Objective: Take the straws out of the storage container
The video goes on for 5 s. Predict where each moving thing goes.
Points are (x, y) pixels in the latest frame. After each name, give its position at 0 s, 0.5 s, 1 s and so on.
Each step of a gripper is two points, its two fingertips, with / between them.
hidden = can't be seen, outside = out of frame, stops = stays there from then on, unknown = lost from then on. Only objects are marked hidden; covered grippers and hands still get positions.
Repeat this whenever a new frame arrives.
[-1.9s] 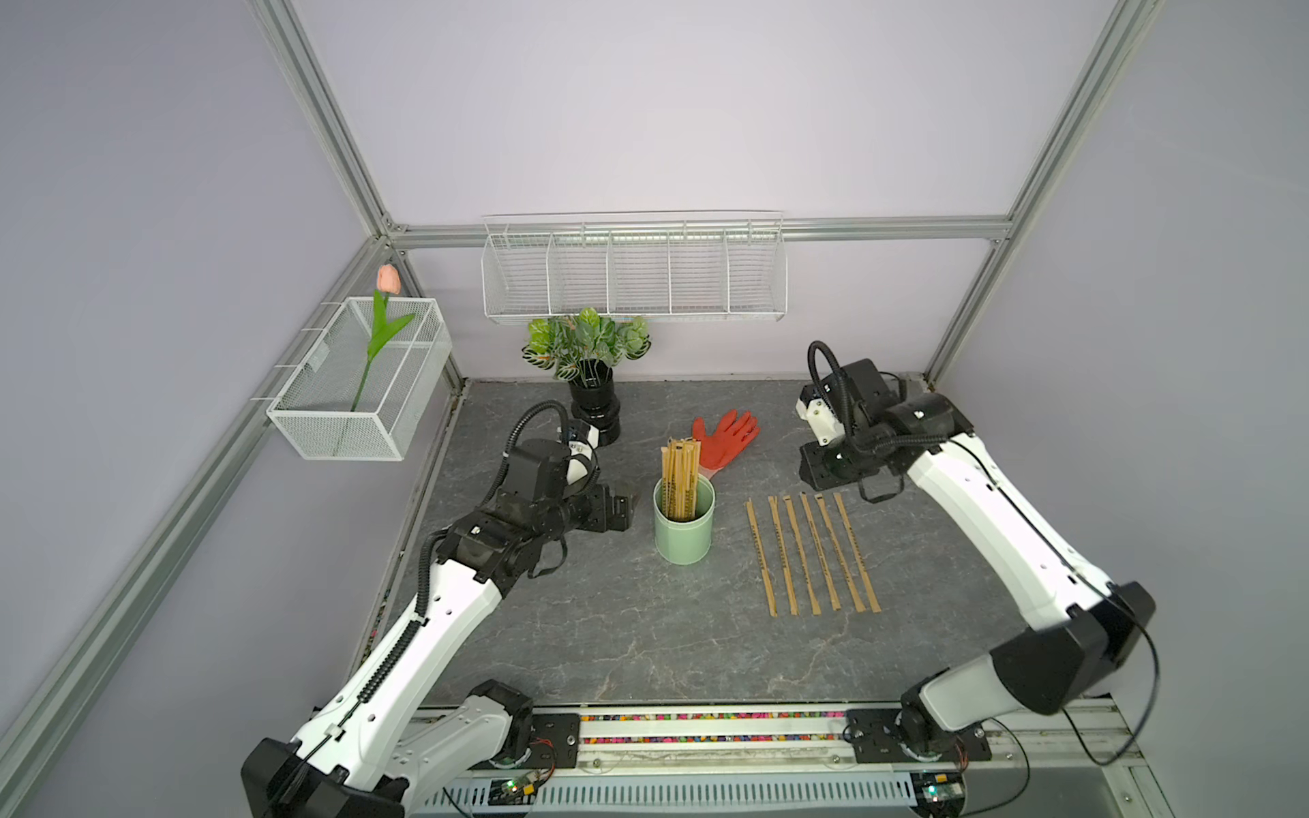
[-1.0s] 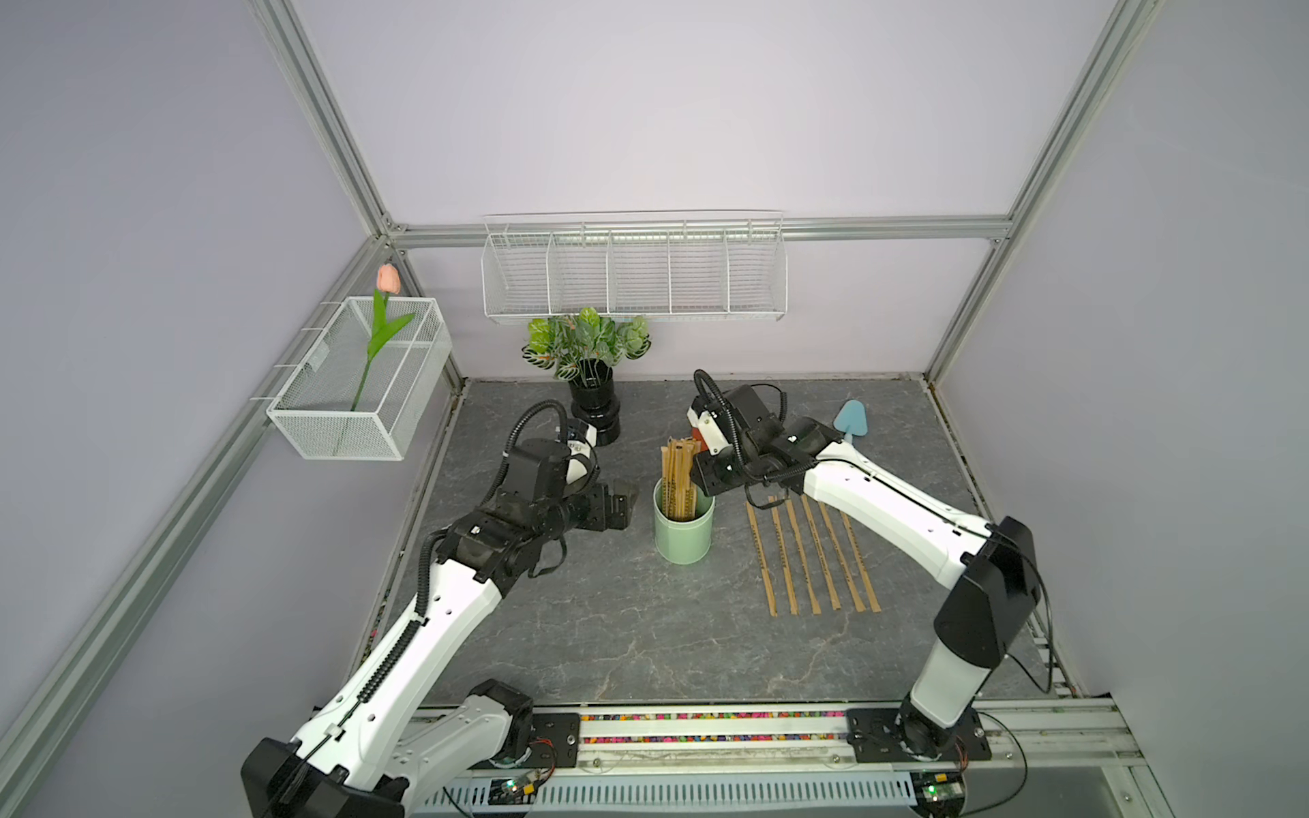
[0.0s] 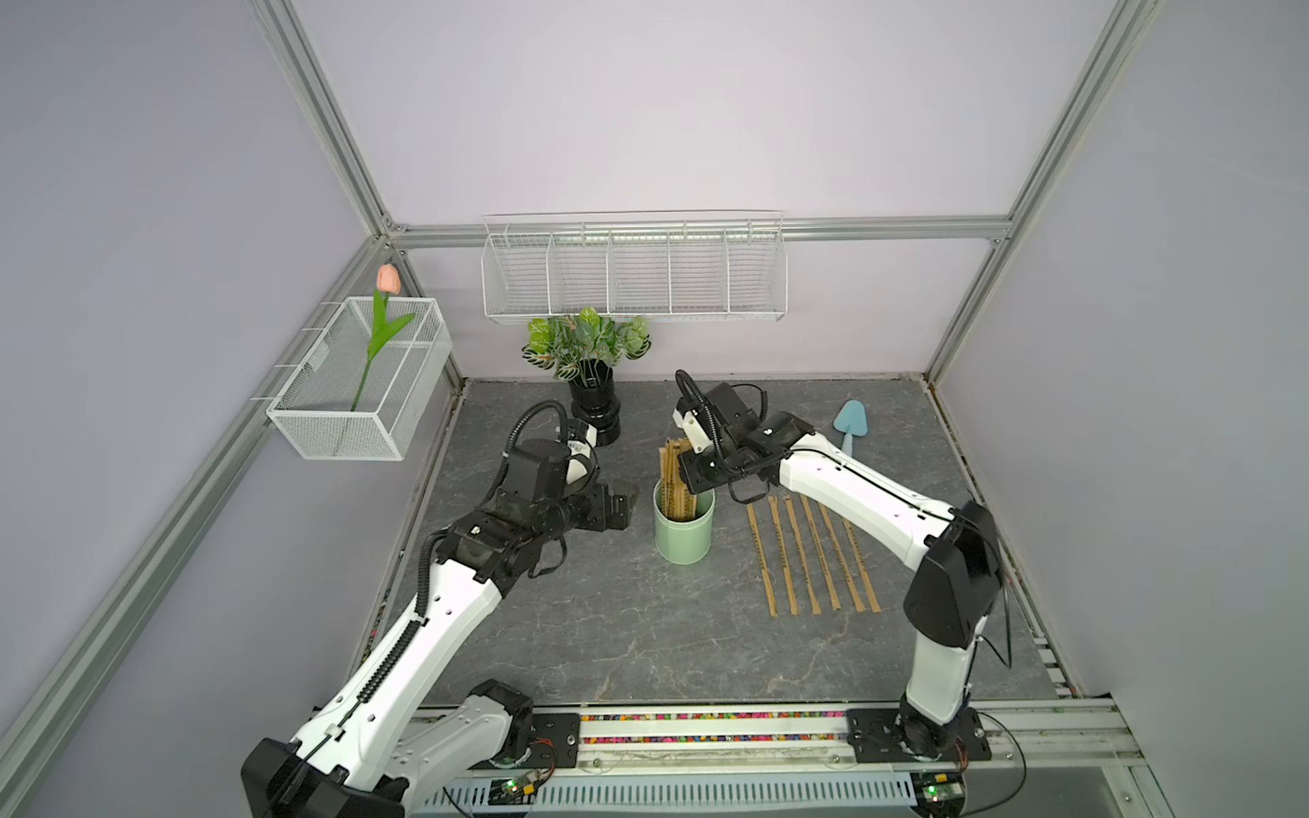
brown paper-wrapped straw: (685, 487) (684, 486) (686, 485) (688, 484) (689, 483) (695, 462) (757, 433) (842, 468) (884, 530) (890, 560) (890, 569)
robot's right gripper: (681, 477)/(689, 474) (679, 475)/(685, 473) (683, 476)/(688, 475) (686, 471)/(692, 469) (690, 472)/(693, 471) (700, 442)/(704, 441) (760, 399)/(764, 398) (852, 434)/(856, 433) (880, 488)/(884, 487) (875, 511)/(879, 510) (876, 523)/(880, 523)

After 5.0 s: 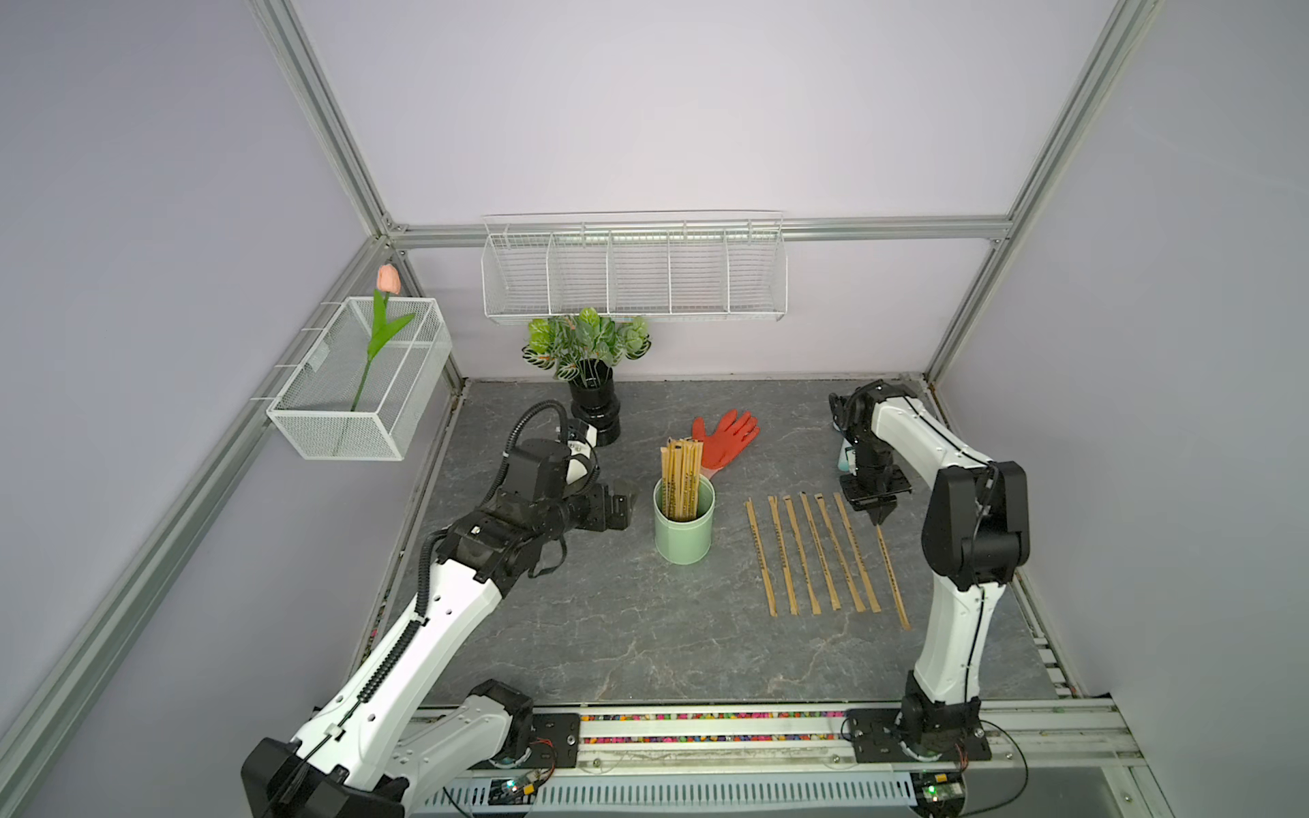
robot's right gripper: (876, 523)/(880, 523) (869, 521)/(873, 520) (866, 520)/(871, 518) (864, 518)/(871, 516) (862, 515)/(871, 513) (849, 502)/(859, 500) (755, 467)/(769, 464) (674, 478)/(688, 472) (657, 476)/(669, 471) stops

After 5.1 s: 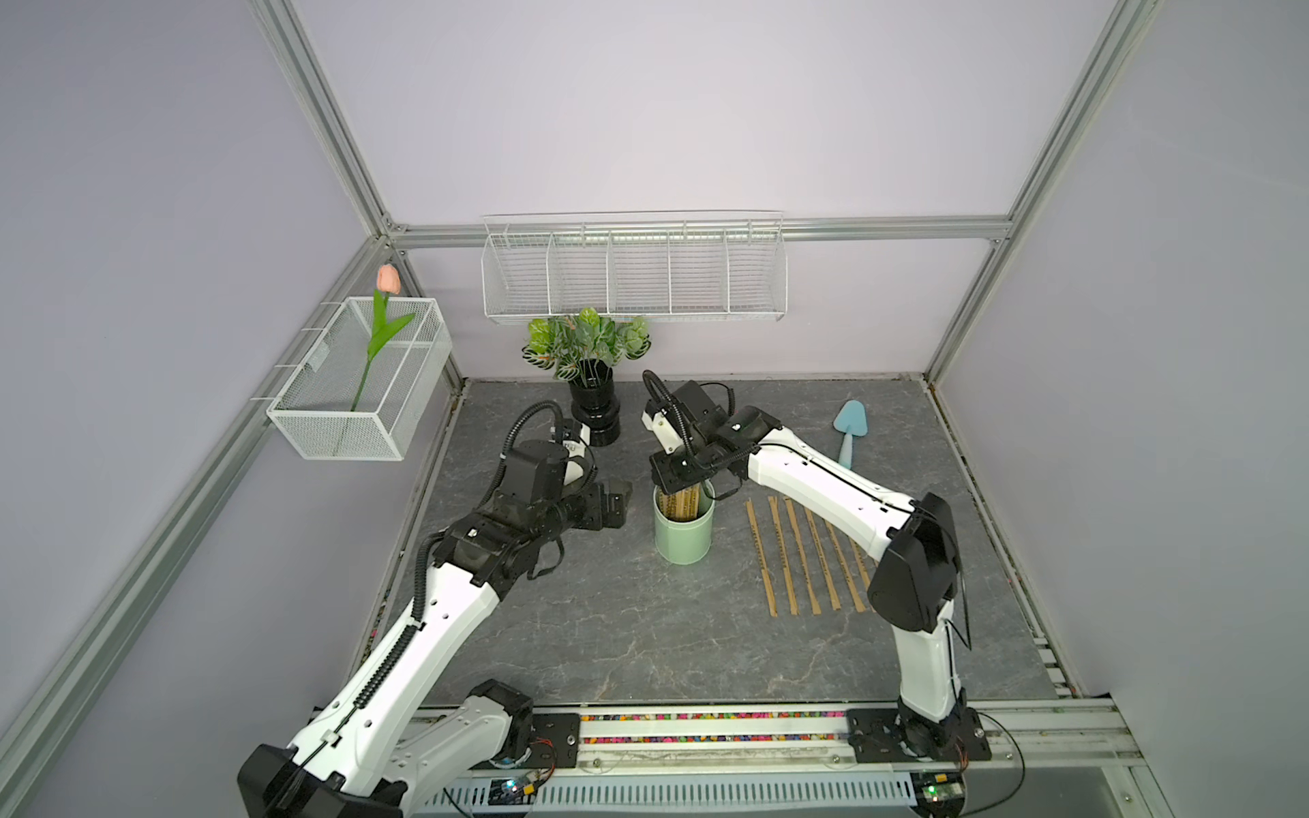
brown paper-wrapped straw: (679, 489) (679, 489) (679, 489) (681, 489) (689, 486) (698, 481) (711, 470) (767, 479) (862, 521) (901, 543) (909, 551)
robot's right gripper: (653, 479)/(662, 476) (656, 482)/(661, 480) (661, 479)/(667, 476) (665, 469)/(670, 467) (688, 464)/(694, 462) (716, 438)/(721, 437) (731, 424)/(737, 423) (775, 437)/(781, 436) (865, 478)/(871, 477) (893, 501)/(900, 499) (894, 510)/(900, 509)

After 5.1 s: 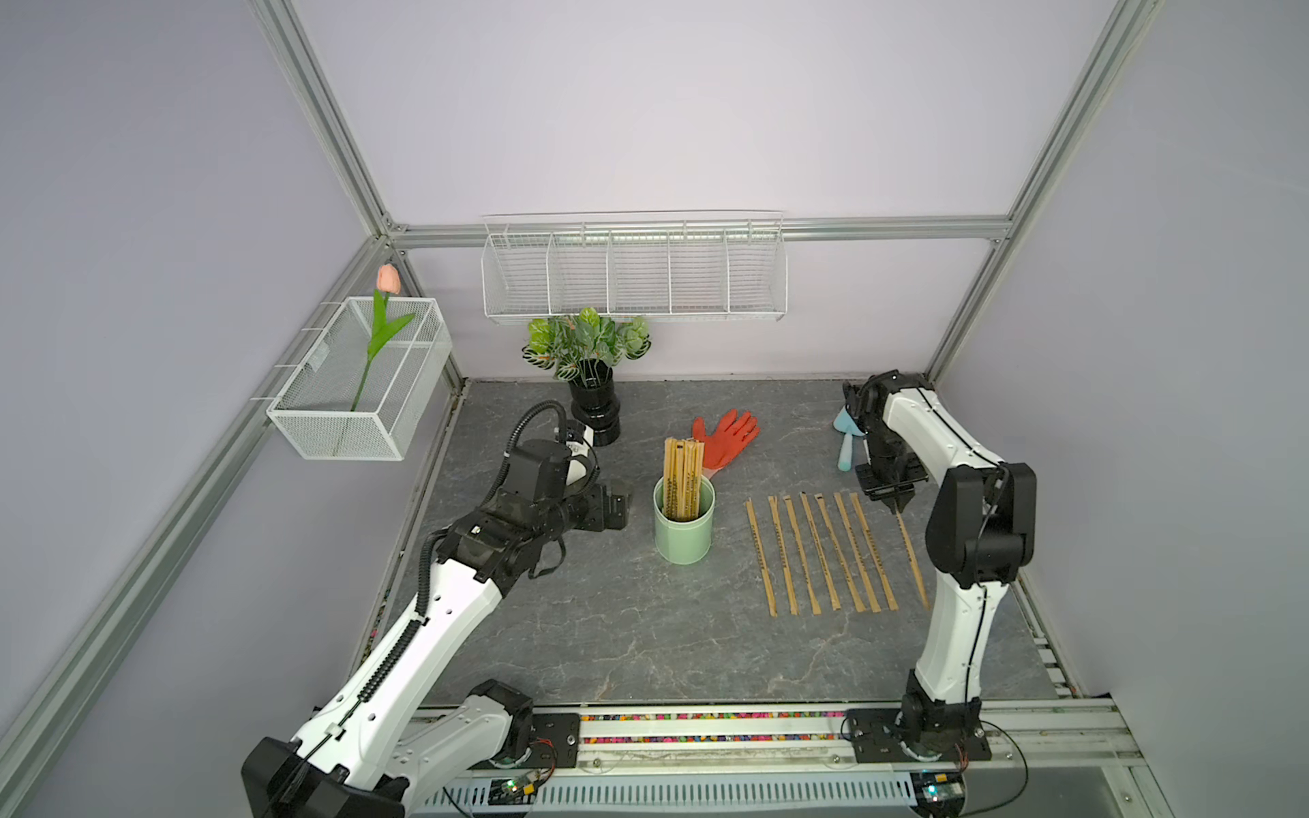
robot's right gripper: (895, 512)/(901, 511) (892, 516)/(899, 515) (886, 519)/(892, 517) (882, 521)/(889, 519) (878, 521)/(887, 520) (870, 516)/(880, 515) (791, 468)/(806, 466) (714, 469)/(728, 466) (697, 464)/(708, 462) stops

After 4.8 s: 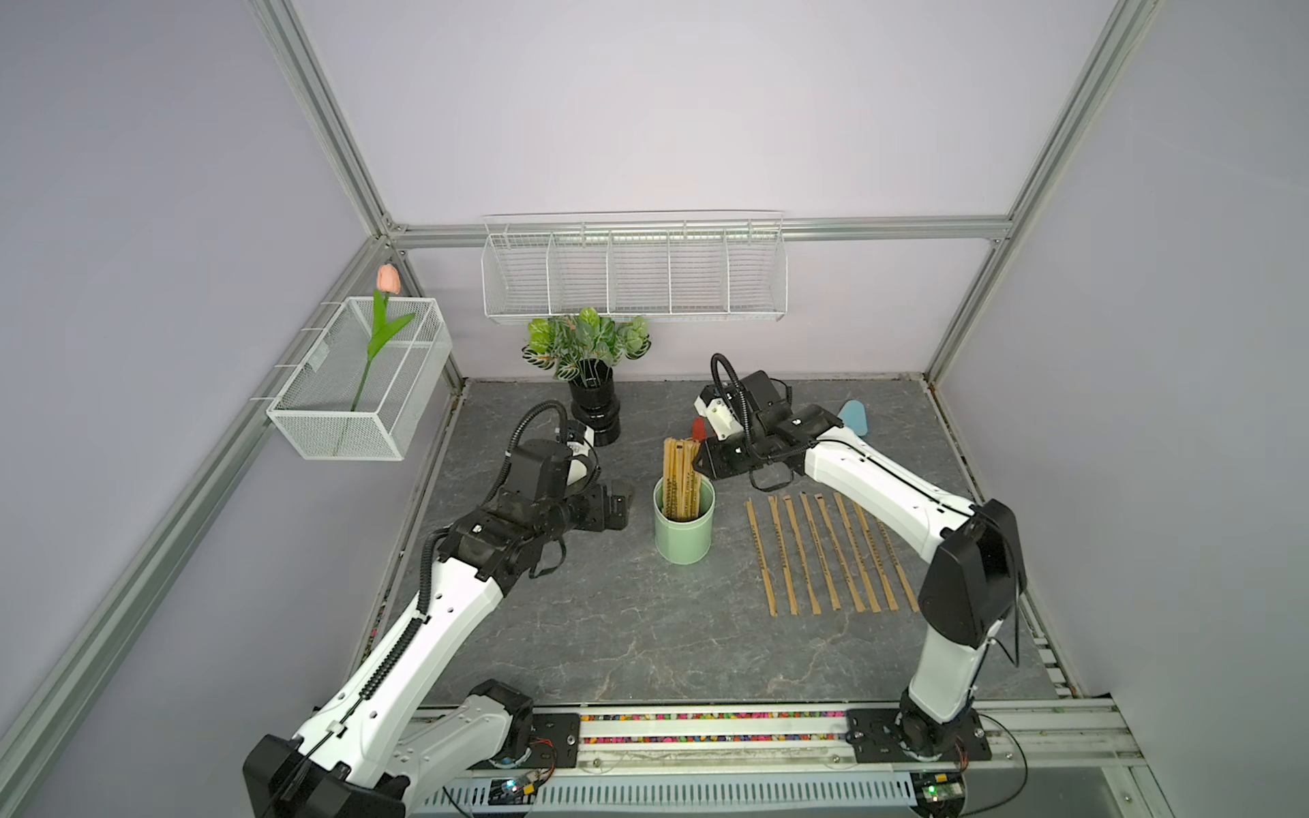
brown paper-wrapped straw: (693, 489) (694, 487) (695, 486) (698, 480) (705, 468) (739, 434) (830, 445) (880, 497) (910, 530) (914, 537) (918, 546)
robot's right gripper: (693, 466)/(702, 464) (693, 470)/(699, 468) (695, 470)/(699, 470) (699, 459)/(702, 458) (707, 445)/(710, 444) (742, 405)/(745, 403) (843, 410)/(847, 409) (878, 461)/(882, 460) (899, 480)/(902, 479) (900, 492)/(904, 491) (902, 499)/(906, 498)

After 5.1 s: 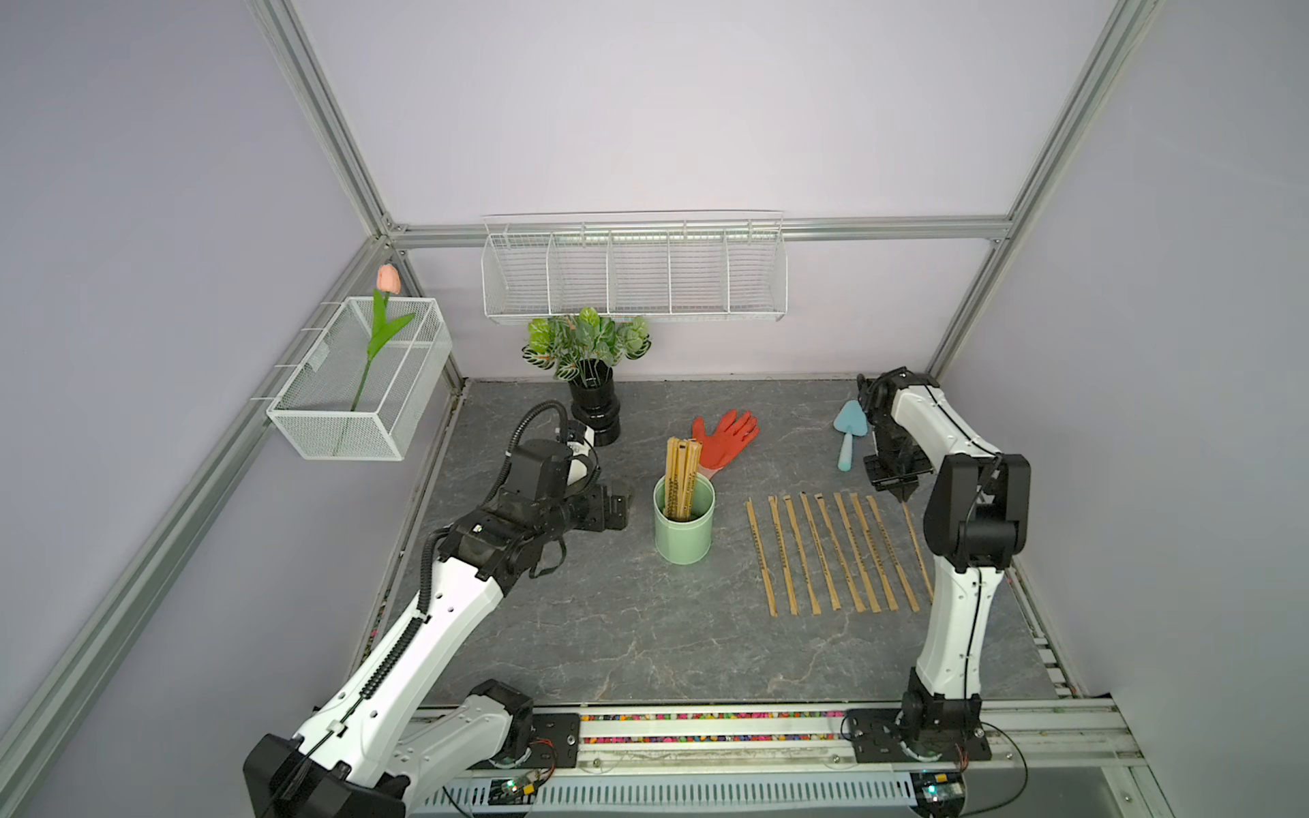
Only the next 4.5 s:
robot's right gripper: (901, 500)/(905, 500) (900, 504)/(904, 503) (895, 509)/(900, 508) (891, 512)/(898, 511) (888, 507)/(897, 506) (798, 465)/(810, 463) (709, 465)/(721, 464) (685, 459)/(696, 457) (680, 464)/(691, 463) (676, 473)/(689, 471)

